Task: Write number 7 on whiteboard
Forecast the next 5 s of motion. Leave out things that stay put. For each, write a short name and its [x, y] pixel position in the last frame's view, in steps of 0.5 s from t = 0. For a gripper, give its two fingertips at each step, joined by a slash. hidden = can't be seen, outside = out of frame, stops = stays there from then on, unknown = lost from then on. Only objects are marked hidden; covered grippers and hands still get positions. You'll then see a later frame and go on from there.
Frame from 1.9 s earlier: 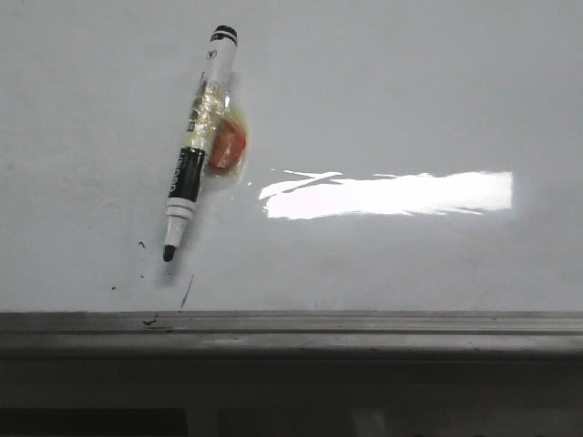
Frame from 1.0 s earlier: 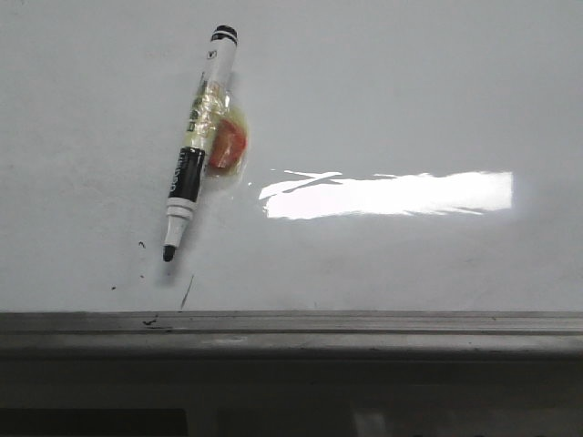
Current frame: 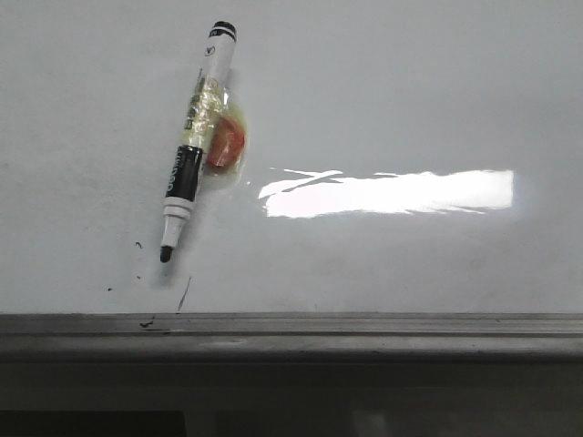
black and white marker with taped red magnet: [200, 141] [200, 141] [200, 141] [200, 141] [196, 136] [180, 111] [171, 85] [191, 74] [212, 159] [220, 213] [216, 175]
left gripper: outside outside [80, 126]/[24, 153] [199, 143]/[139, 158] [229, 169]/[183, 175] [200, 168]/[165, 161] [179, 170]/[154, 152] [197, 193]/[171, 168] [214, 266]/[188, 231] [220, 323]/[196, 274] [213, 343]/[191, 282]
right gripper: outside outside outside outside outside outside outside outside outside [118, 114]/[200, 120] [149, 67]/[212, 68]

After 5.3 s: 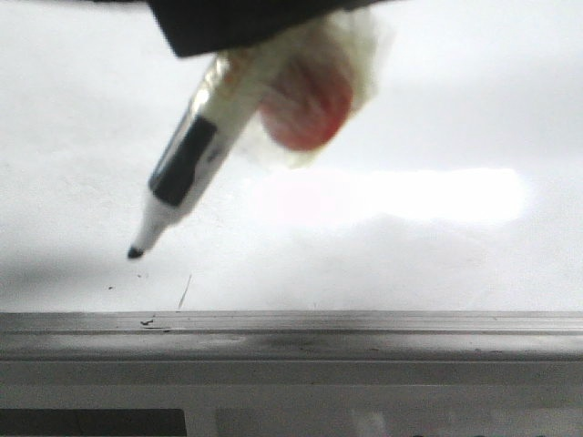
black and white marker with taped red magnet: [218, 109] [209, 49] [210, 0] [251, 0] [290, 8] [308, 36] [340, 44] [375, 99] [390, 187] [416, 101] [404, 71]
left gripper: outside outside outside outside outside outside outside outside outside [50, 59]/[5, 73] [187, 137]/[144, 125]
right gripper: [164, 27]/[210, 27] outside outside outside outside outside [319, 10]/[343, 12] [356, 63]/[380, 65] [363, 141]/[392, 145] [393, 37]/[429, 38] outside

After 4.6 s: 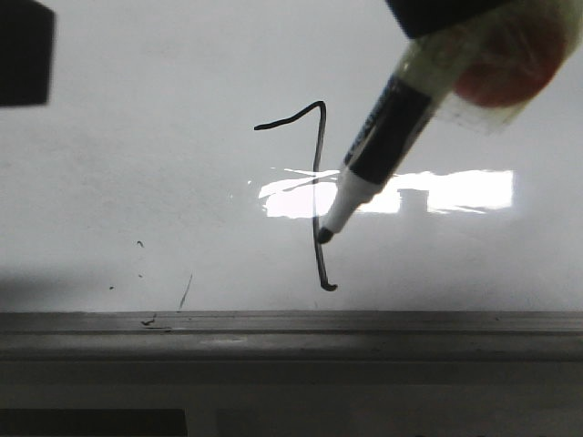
black and white marker with taped red magnet: [422, 82] [400, 68] [370, 52] [316, 48] [293, 106] [270, 164] [242, 163] [189, 97] [156, 94] [139, 123] [137, 117]
left gripper: [50, 59]/[5, 73] [222, 157]/[179, 139] [361, 232]/[318, 189] [364, 229]/[312, 189] [335, 271]/[300, 226] [305, 312]/[287, 263] [278, 279]/[249, 252] [231, 174]/[203, 175] [199, 157]/[172, 168] [181, 188]/[153, 199] [178, 180]/[149, 190]

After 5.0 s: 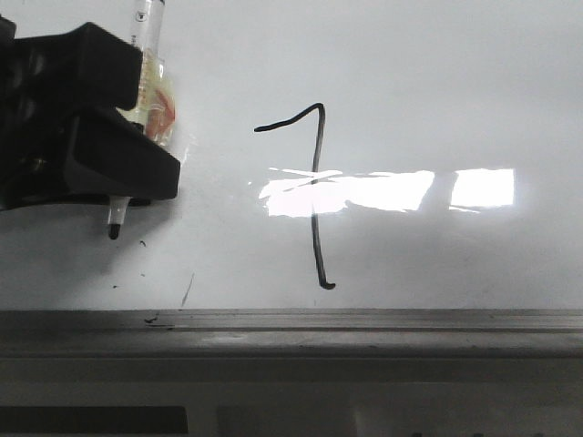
black and white marker with taped red magnet: [137, 117] [143, 126] [147, 135] [139, 141] [129, 133] stops
left gripper: [178, 180]/[149, 190] [187, 180]/[153, 190] [202, 176]/[152, 189] [210, 146]/[109, 169] outside outside outside outside outside outside outside

